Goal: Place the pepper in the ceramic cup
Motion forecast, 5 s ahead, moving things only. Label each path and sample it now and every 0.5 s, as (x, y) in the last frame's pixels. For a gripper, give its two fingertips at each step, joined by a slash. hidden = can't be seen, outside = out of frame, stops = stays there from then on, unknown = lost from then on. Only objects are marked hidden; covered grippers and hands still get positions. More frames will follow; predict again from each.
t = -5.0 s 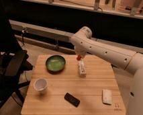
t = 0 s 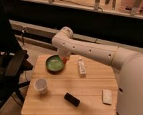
small red pepper: (64, 60) (62, 62) (61, 63) (59, 64) (57, 66) (55, 67) (53, 69) (51, 70) (49, 72) (47, 73) (45, 75)
robot's right gripper: (64, 60)/(63, 60) (63, 62)/(62, 62) (60, 63)/(59, 63) (57, 65)/(56, 65) (54, 67)/(53, 67) (51, 69)/(50, 69) (49, 71)/(48, 72) (48, 73)/(47, 73) (47, 73)/(45, 74) (45, 74)/(44, 74) (44, 74)/(43, 75)

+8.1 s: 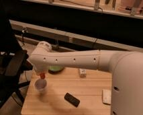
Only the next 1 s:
small red pepper: (42, 76) (41, 78) (40, 81)
robot's right gripper: (41, 76)/(40, 76) (42, 78)/(36, 81) (46, 79)/(30, 85)

